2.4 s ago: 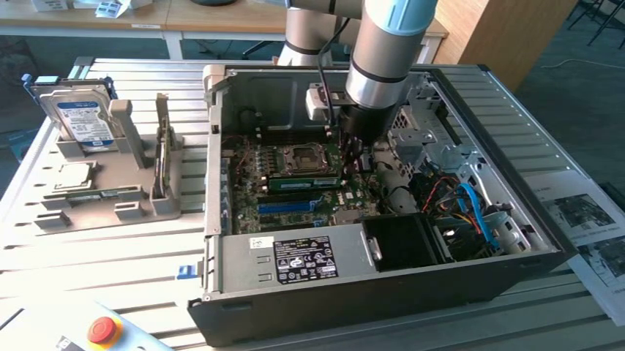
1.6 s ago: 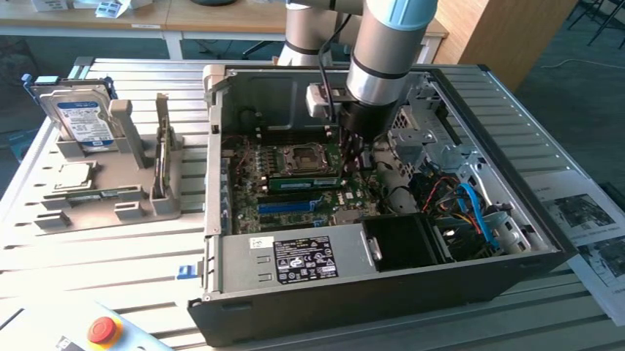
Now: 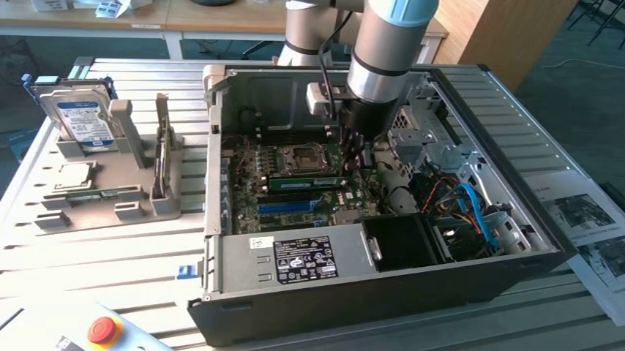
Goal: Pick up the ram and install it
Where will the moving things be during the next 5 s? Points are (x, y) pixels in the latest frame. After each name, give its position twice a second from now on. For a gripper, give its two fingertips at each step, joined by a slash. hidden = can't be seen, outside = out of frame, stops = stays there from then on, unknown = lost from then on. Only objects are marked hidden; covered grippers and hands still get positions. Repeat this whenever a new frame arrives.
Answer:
gripper: (344, 175)/(345, 175) (345, 174)/(345, 174) (344, 174)/(345, 174) (343, 174)/(344, 175) (342, 174)/(342, 175) (340, 174)/(340, 175) (338, 175)/(338, 175) (335, 175)/(335, 175) (333, 175)/(333, 175) (330, 175)/(330, 175) (328, 175)/(328, 175)

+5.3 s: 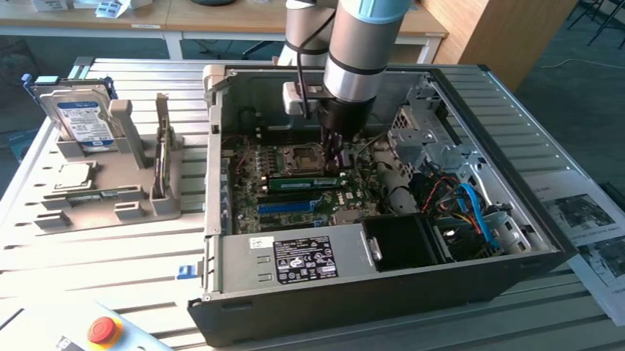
gripper: (326, 175)/(326, 176) (323, 176)/(323, 176) (320, 176)/(320, 176) (317, 176)/(317, 176) (313, 176)/(313, 176) (310, 176)/(310, 177) (306, 177)/(306, 177) (303, 177)/(303, 177) stops

